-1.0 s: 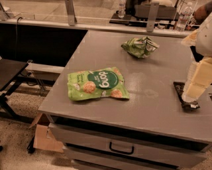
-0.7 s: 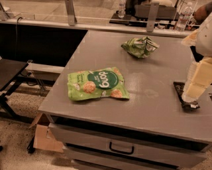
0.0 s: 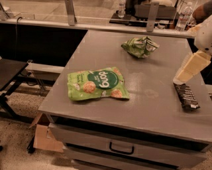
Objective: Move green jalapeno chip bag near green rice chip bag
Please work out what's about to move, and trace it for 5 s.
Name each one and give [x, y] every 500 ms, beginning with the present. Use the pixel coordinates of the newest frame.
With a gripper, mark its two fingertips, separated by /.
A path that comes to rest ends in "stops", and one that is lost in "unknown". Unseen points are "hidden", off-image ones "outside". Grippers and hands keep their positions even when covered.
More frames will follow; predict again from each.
crumpled green jalapeno chip bag: [140, 47] [140, 47] [140, 47] [140, 47] [140, 47] [139, 45] [138, 45] [135, 52] [130, 60] [129, 63] [129, 65]
robot gripper: [176, 82]/[188, 32] [168, 66]/[188, 24] [159, 57]/[183, 21] [146, 54]/[168, 23] [140, 53]/[158, 27] [142, 47]/[151, 33] [145, 42]/[150, 34] [145, 48]/[149, 40] [141, 57]/[145, 49] [139, 62]/[144, 51] [141, 70]/[147, 50]

